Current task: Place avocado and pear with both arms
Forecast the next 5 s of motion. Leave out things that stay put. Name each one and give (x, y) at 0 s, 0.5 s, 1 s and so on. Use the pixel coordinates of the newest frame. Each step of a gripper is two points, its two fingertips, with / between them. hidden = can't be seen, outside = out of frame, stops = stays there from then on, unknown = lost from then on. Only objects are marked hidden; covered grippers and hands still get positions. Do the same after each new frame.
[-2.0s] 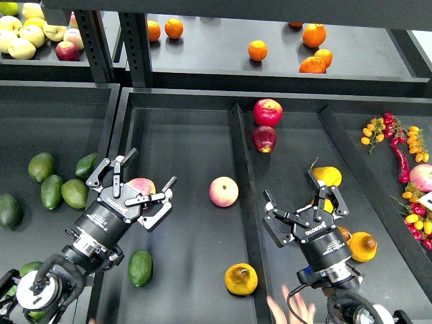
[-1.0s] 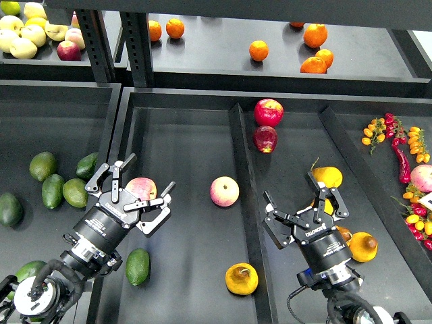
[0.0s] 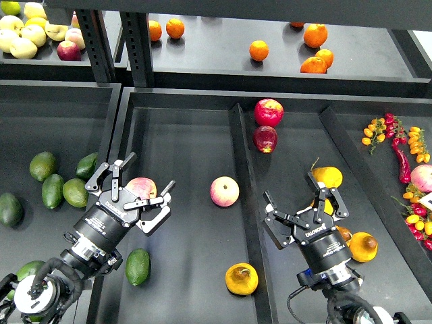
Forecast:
robot's left gripper: (142, 157)/(177, 184) (175, 154)/(202, 191) (185, 174)/(179, 216) (200, 186)/(171, 213) (172, 229)/(134, 234) (171, 240)/(133, 239) (157, 248)/(120, 248) (149, 257)/(112, 258) (154, 257)/(118, 260) (152, 255)/(119, 258) (151, 259)/(125, 261)
robot's right gripper: (303, 181)/(266, 196) (304, 169)/(268, 183) (332, 143)/(295, 151) (353, 122)/(315, 127) (357, 122)/(319, 126) stops

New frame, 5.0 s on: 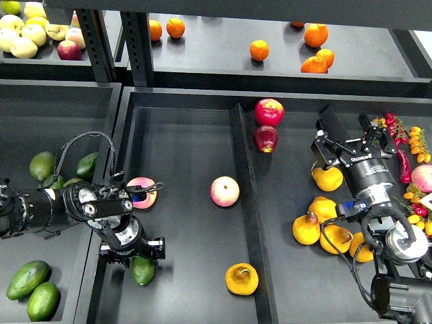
green avocado: (142, 267) (147, 265) (127, 201) (85, 165) (62, 193) (64, 202) (54, 215) (47, 224) (47, 229) stops
robot's left gripper: (151, 259)/(125, 261) (147, 257)/(139, 258) (146, 199)/(138, 202) (66, 163)/(58, 167) (59, 187)/(49, 194) (66, 191)/(46, 204) (69, 187)/(40, 203) (89, 146)/(63, 170) (119, 87)/(121, 125) (138, 80)/(164, 116) (120, 91)/(156, 119)
robot's right gripper: (356, 123)/(318, 128) (356, 124)/(318, 129) (353, 124)/(315, 129) (349, 125)/(311, 131) (347, 125)/(309, 132) (348, 127)/(310, 134) (347, 129)/(310, 135) (343, 132)/(305, 139) (334, 137)/(297, 146) (304, 149)/(273, 171) (298, 146)/(276, 183)

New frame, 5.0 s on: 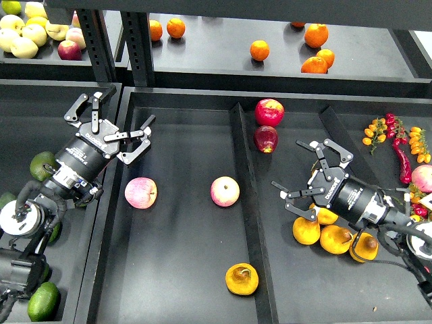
yellow pear: (242, 279) (242, 279) (242, 279) (242, 279) (242, 279) (242, 279) (242, 279) (241, 281) (233, 257) (232, 251) (310, 259)
robot's left gripper: (120, 91)/(156, 119) (106, 116)/(142, 141) (109, 121)/(145, 146) (110, 123)/(146, 149) (110, 126)/(145, 152) (111, 127)/(147, 152) (111, 127)/(147, 153) (114, 129)/(150, 155) (115, 133)/(150, 159) (116, 135)/(151, 161) (118, 136)/(153, 162)
robot's right gripper: (298, 146)/(276, 183) (273, 178)/(266, 219) (263, 231)/(271, 270) (258, 255)/(270, 292) (246, 255)/(256, 289) (242, 255)/(250, 284) (238, 264)/(243, 282) (237, 273)/(238, 278) (229, 255)/(229, 259) (269, 206)/(269, 211) (308, 251)/(308, 257)

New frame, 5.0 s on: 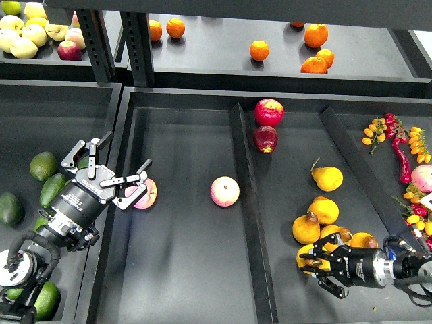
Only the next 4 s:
yellow pear: (313, 260) (314, 269) (314, 271) (311, 267) stops
robot's left gripper: (118, 136)/(153, 163) (119, 139)/(154, 165) (120, 140)/(154, 166) (120, 143)/(154, 169) (125, 149)/(158, 176) (128, 157)/(160, 183) (126, 167)/(157, 192) (132, 143)/(164, 168) (131, 126)/(164, 151)
robot's right gripper: (308, 252)/(309, 258) (309, 260)/(310, 275) (311, 249)/(314, 277) (305, 167)/(296, 202) (278, 136)/(255, 166) (266, 144)/(240, 171) (285, 158)/(254, 177) (301, 152)/(266, 167) (296, 131)/(260, 146)

